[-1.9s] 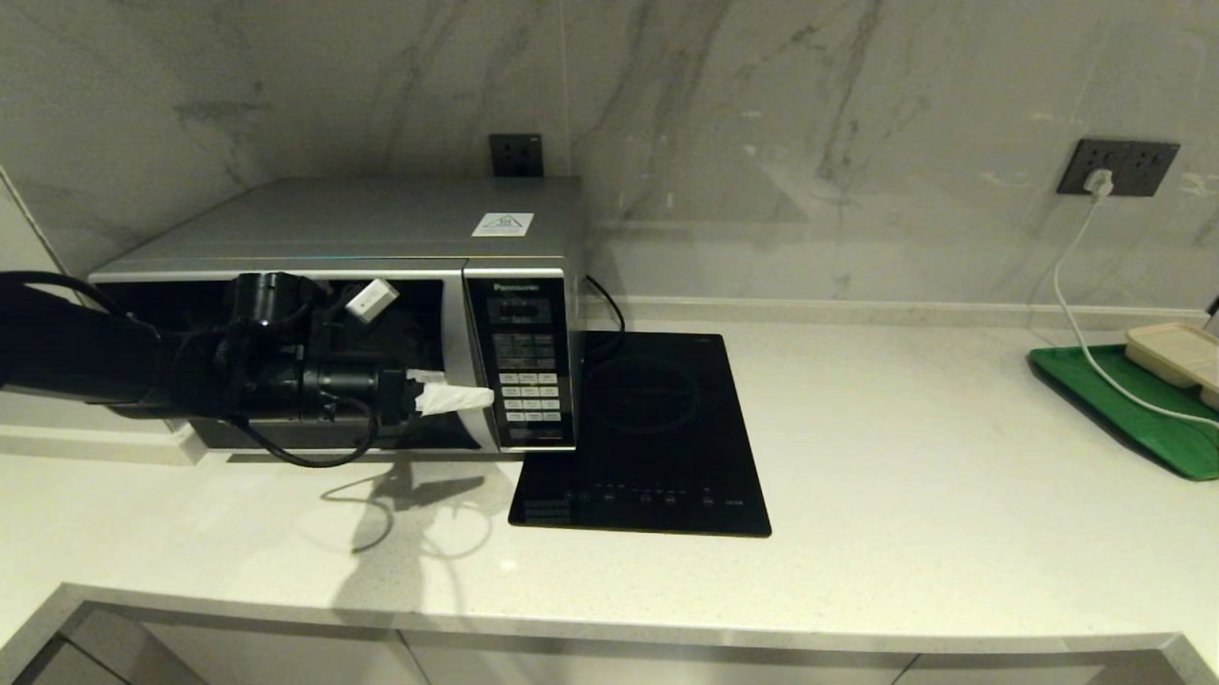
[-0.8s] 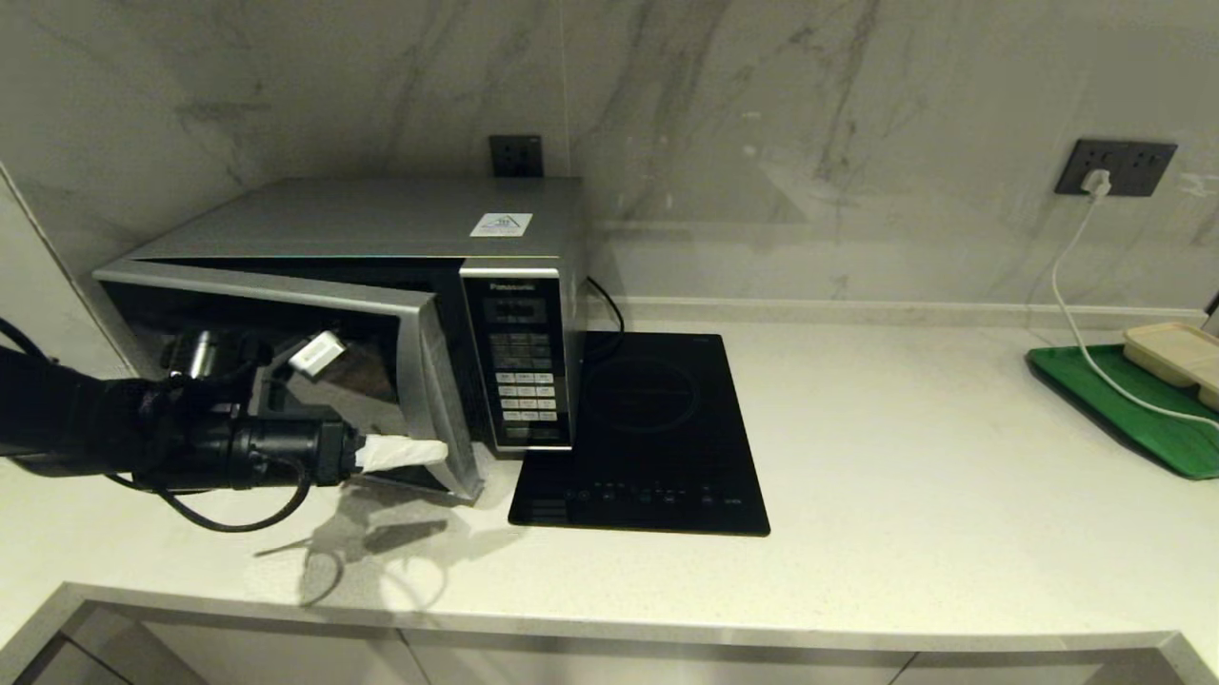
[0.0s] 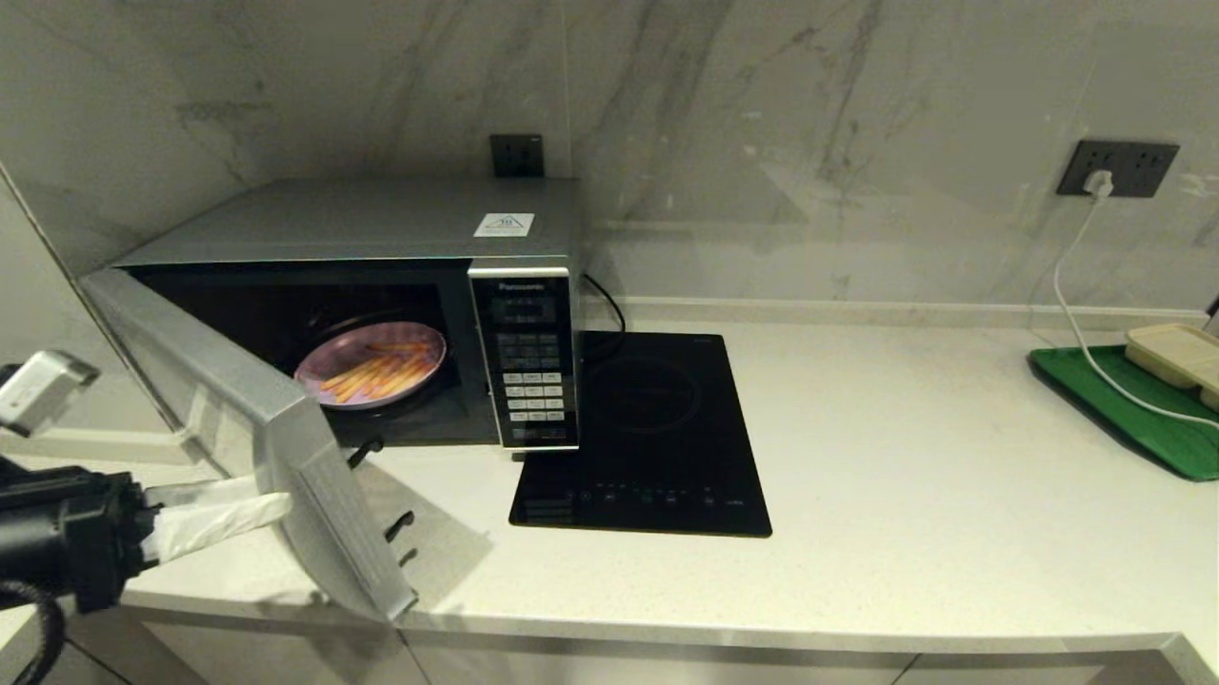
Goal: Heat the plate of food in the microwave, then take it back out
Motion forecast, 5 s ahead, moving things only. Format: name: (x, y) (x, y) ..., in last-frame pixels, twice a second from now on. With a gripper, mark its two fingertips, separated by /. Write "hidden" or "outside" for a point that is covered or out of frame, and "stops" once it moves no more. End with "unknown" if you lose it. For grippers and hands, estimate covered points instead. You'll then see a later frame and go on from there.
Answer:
silver-framed microwave door: (255, 434) (205, 491) (250, 442) (301, 386) (306, 379) (305, 381) (305, 381) (305, 381) (304, 382) (301, 391) (295, 404)
robot's left gripper: (294, 504)/(307, 521) (122, 586)/(161, 617) (75, 521)/(79, 522) (70, 437)/(74, 438) (118, 185)/(122, 185) (330, 159)/(333, 160) (384, 232)/(386, 232) (373, 239)/(375, 239) (389, 268)/(392, 268) (372, 285)/(375, 285) (282, 287)/(286, 288)

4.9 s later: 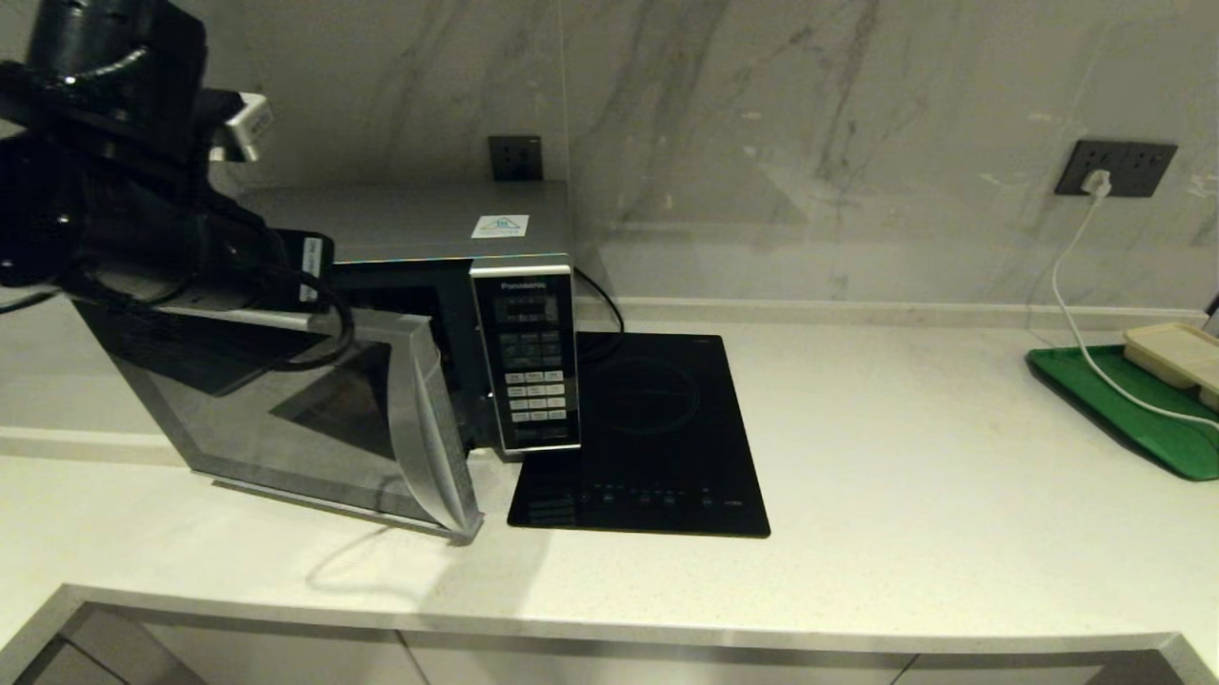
silver-framed microwave door: (295, 403) (293, 407) (290, 411) (262, 445) (168, 493) (106, 505) (87, 499) (77, 493) (68, 488) (55, 476) (60, 479)
robot's left gripper: (301, 285)/(304, 286) (284, 252)/(287, 252) (366, 300)/(369, 300) (318, 330)/(321, 330) (97, 293)/(102, 293) (144, 391)/(148, 391) (182, 522)/(186, 524) (267, 496)/(270, 497) (152, 479)/(156, 479) (27, 510)/(32, 510) (75, 540)/(79, 540)

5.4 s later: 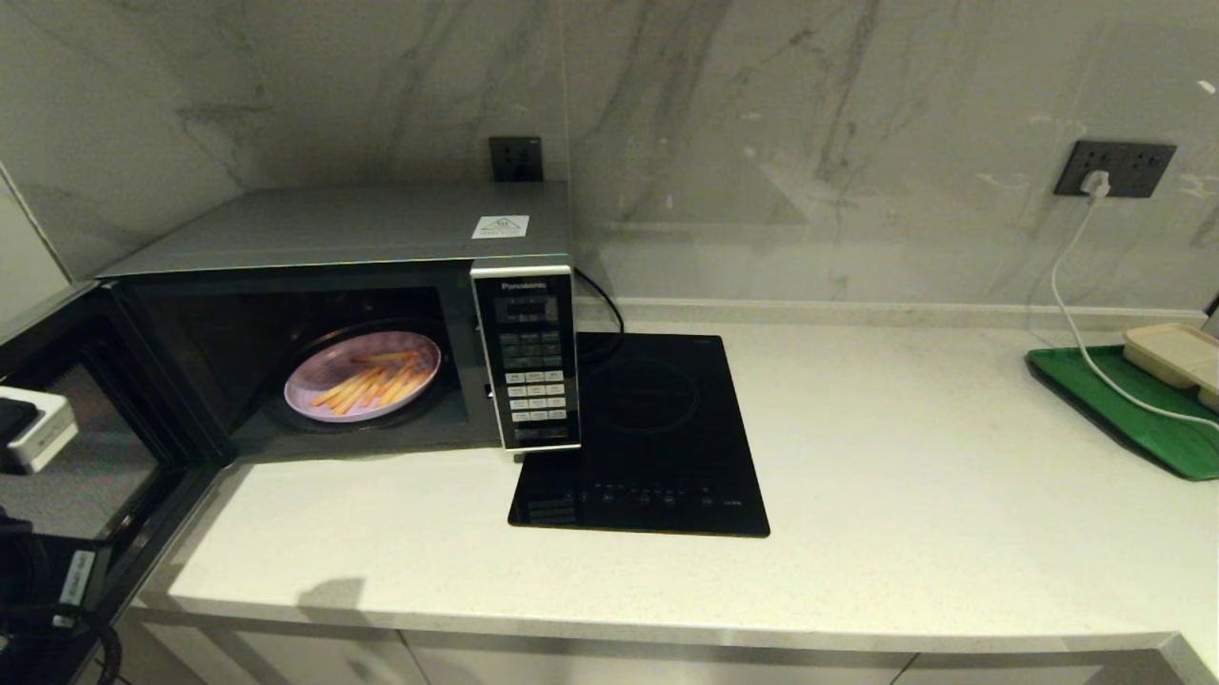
robot's left gripper: (55, 560)/(60, 560) (96, 563)/(100, 563) (276, 510)/(279, 511) (317, 428)/(366, 455) (313, 420)/(377, 453) (322, 410)/(387, 455) (325, 378)/(374, 443) (336, 395)/(382, 459) (345, 411)/(388, 476) (350, 418)/(393, 483) (354, 420)/(391, 476)

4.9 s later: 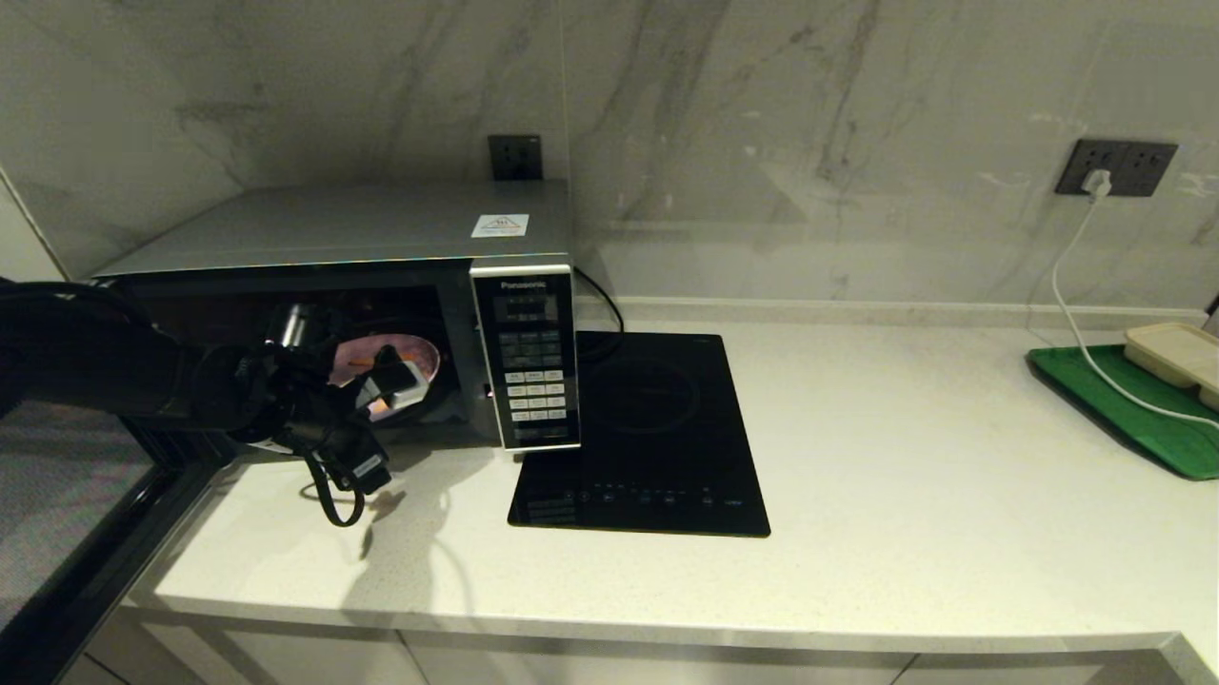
purple plate of fries: (362, 379) (351, 386) (340, 393) (329, 399) (319, 391) (326, 421) (341, 469) (451, 491) (561, 513) (649, 528) (649, 515)
robot's left gripper: (351, 418)/(393, 483) (362, 427)/(382, 456) (369, 439)/(370, 441) (365, 432)/(366, 434) (361, 424)/(362, 426) (360, 464)/(362, 467) (344, 543)/(344, 546) (433, 612)/(433, 617) (590, 606)/(591, 610) (674, 597)/(676, 601) (672, 567)/(673, 570)

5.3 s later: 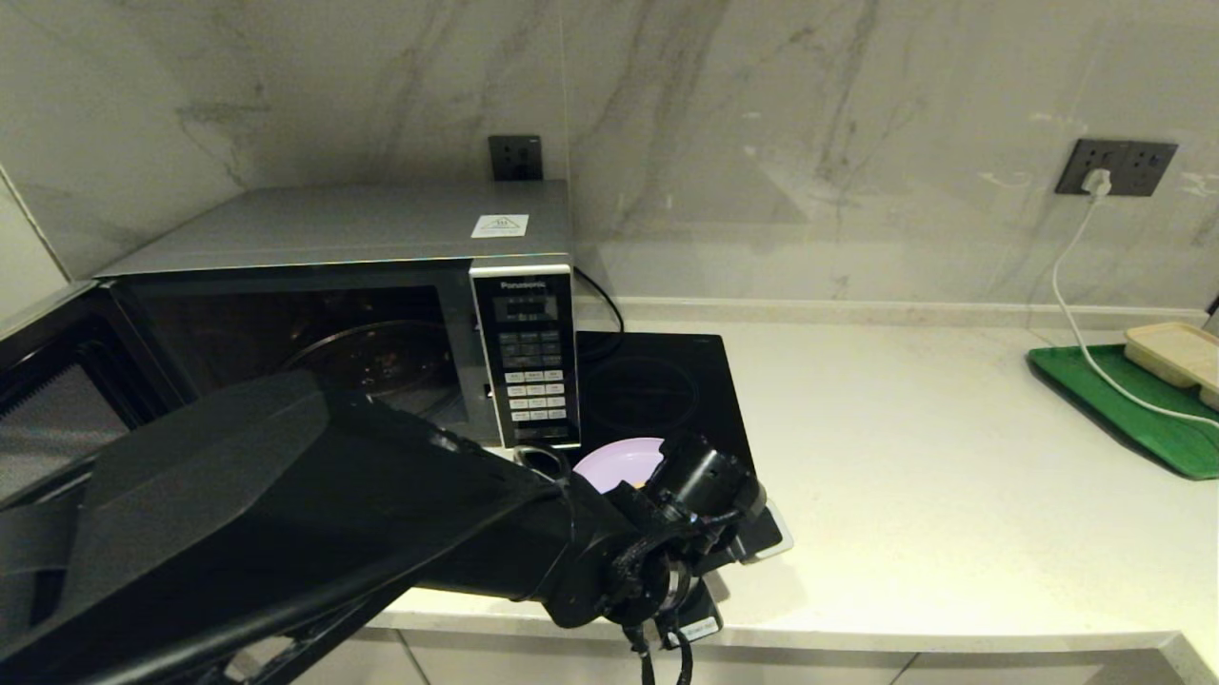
silver-framed microwave door: (55, 476) (55, 476) (55, 476) (55, 476) (55, 476) (55, 476) (55, 476) (55, 476) (60, 480) (73, 491) (106, 487)
robot's left gripper: (682, 566)/(683, 569) (685, 555)/(692, 575) (677, 532)/(704, 604) (623, 546)/(666, 654) (433, 568)/(460, 611) (122, 464)/(126, 465) outside outside outside outside outside

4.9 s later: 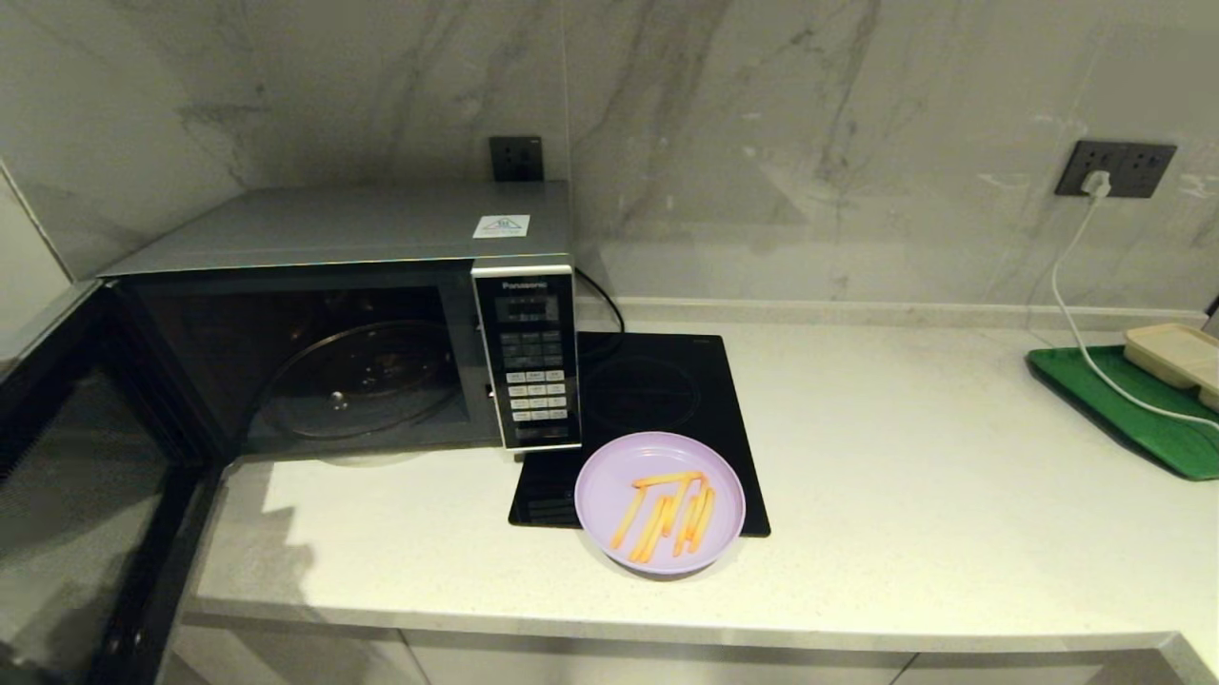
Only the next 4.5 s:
silver-framed microwave door: (82, 499) (172, 457) (261, 415) (297, 399) (299, 396) (303, 387) (303, 384) (303, 383) (305, 377) (310, 373)
robot's left gripper: outside (77, 324)/(81, 324) (189, 356)/(193, 356) (357, 415)/(360, 415) (411, 419)/(414, 419) (438, 396)/(440, 396) (447, 389)/(449, 390) (442, 375)/(444, 376) (442, 371)/(444, 372) (461, 369)/(463, 369)

